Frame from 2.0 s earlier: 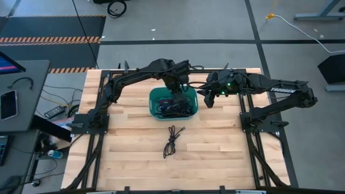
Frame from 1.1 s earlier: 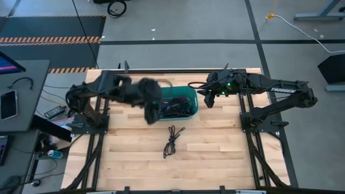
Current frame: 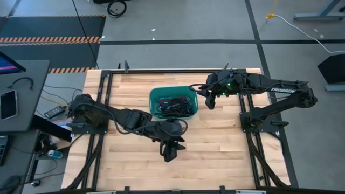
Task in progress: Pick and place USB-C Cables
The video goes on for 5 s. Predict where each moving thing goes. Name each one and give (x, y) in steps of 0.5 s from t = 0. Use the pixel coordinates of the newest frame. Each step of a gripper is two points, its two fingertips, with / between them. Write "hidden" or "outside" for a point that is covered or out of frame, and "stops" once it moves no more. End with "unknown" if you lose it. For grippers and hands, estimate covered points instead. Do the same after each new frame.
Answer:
robot's left gripper: (184, 142)/(185, 149) (187, 134)/(188, 140) (181, 125)/(183, 131) (166, 129)/(169, 133) (166, 134)/(170, 139) (162, 138)/(166, 142) (162, 139)/(167, 143) (164, 141)/(171, 148) (164, 141)/(171, 148) (163, 145)/(170, 151) (166, 147)/(171, 152)

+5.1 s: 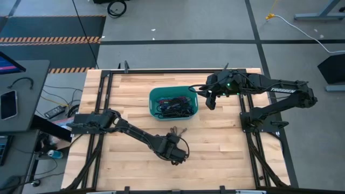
bundled black USB-C cable: (172, 142) (178, 147) (174, 123) (175, 108) (174, 101) (172, 100) (171, 101) (170, 102) stops
robot's left gripper: (167, 148)/(171, 151) (170, 152)/(170, 152) (165, 127)/(166, 127) (167, 103)/(167, 104) (163, 91)/(163, 91) (154, 90)/(154, 91) (161, 99)/(161, 99) (159, 104)/(159, 105) (160, 107)/(160, 108) (164, 98)/(165, 105) (156, 77)/(159, 85)
robot's right gripper: (198, 94)/(199, 89) (198, 94)/(199, 89) (198, 94)/(199, 89) (198, 93)/(200, 88) (199, 90)/(200, 86) (200, 86)/(202, 82) (201, 81)/(204, 78) (201, 80)/(204, 77) (201, 80)/(204, 77) (201, 80)/(204, 77) (200, 85)/(202, 82)

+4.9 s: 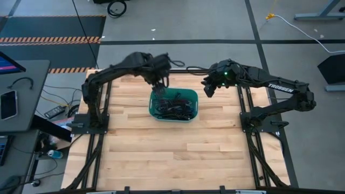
bundled black USB-C cable: (169, 103) (169, 103) (169, 103) (169, 103) (169, 103) (169, 103) (175, 113) (174, 116) (172, 119) stops
teal plastic basket: (174, 105) (174, 105) (174, 105) (174, 105) (174, 105) (174, 105) (181, 113) (179, 117) (177, 121) stops
robot's left gripper: (158, 81)/(161, 89) (144, 69)/(149, 77) (138, 71)/(143, 80) stops
robot's right gripper: (201, 82)/(204, 79) (196, 96)/(198, 93) (193, 97)/(195, 94) (196, 93)/(198, 91) (194, 92)/(196, 90) (193, 97)/(194, 94) (194, 97)/(194, 96) (195, 103)/(195, 103) (196, 110)/(196, 110) (196, 110)/(196, 110) (192, 110)/(193, 108)

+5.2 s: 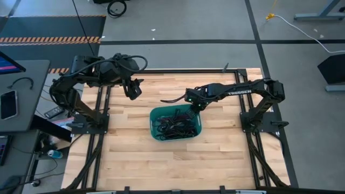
robot's left gripper: (138, 71)/(143, 80) (138, 71)/(143, 80) (138, 71)/(143, 80) (138, 71)/(143, 80) (140, 76)/(143, 87) (137, 78)/(140, 88) (141, 79)/(144, 89) (145, 86)/(145, 87) (132, 84)/(133, 85) (104, 85)/(104, 86) (107, 105)/(107, 106)
robot's right gripper: (192, 111)/(195, 109) (192, 116)/(195, 113) (192, 114)/(195, 112) (193, 104)/(195, 102) (213, 86)/(215, 84) (242, 78)/(242, 77) (246, 77)/(246, 77) (246, 76)/(246, 76) (255, 66)/(255, 66) (266, 72)/(266, 71) (265, 79)/(264, 78)

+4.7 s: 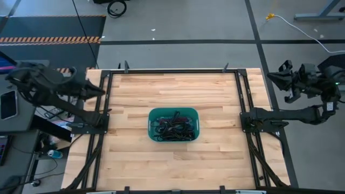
robot's left gripper: (106, 92)/(106, 93) (111, 111)/(110, 112) (123, 122)/(122, 124) (129, 131)/(128, 132) (135, 122)/(135, 123) (136, 115)/(135, 116) (135, 115)/(135, 116) (136, 116)/(136, 117) (136, 117)/(136, 118) (137, 109)/(137, 110) (137, 109)/(137, 110)
robot's right gripper: (266, 75)/(266, 73) (261, 85)/(261, 84) (239, 97)/(239, 96) (237, 101)/(236, 100) (234, 101)/(233, 101) (220, 105)/(220, 104) (217, 108)/(217, 107) stops

